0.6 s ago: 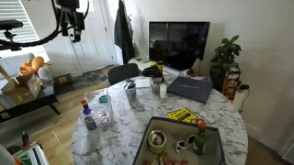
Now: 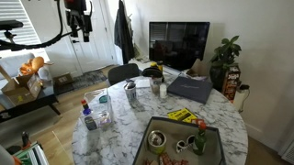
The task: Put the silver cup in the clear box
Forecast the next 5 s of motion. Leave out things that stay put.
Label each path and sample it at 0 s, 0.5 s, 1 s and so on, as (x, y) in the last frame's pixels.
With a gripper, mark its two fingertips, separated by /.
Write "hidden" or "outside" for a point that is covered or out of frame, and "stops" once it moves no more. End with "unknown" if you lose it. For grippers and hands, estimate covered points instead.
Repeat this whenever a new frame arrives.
silver cup: (131, 92) (131, 92) (131, 92) (131, 92) (132, 91) (129, 89) (121, 82) (105, 78) (84, 73) (79, 75) (85, 82)
gripper: (88, 42)/(78, 38) (119, 70)/(111, 67) (124, 78)/(117, 74) (139, 82)/(130, 77) (142, 93)/(135, 89) (140, 92)/(138, 91) (130, 84)/(129, 83) (115, 76)/(114, 76) (93, 70)/(92, 70) (88, 72)/(87, 72) (94, 80)/(93, 80)

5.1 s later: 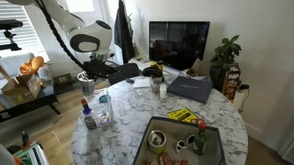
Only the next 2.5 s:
silver cup: (86, 83) (91, 87) (96, 90) (100, 93) (100, 95) (101, 99)
gripper: (95, 81)/(94, 81) (103, 86)/(102, 86) (106, 89)/(105, 89) (108, 90)/(107, 90) (108, 89)/(107, 89) (108, 84)/(100, 84)

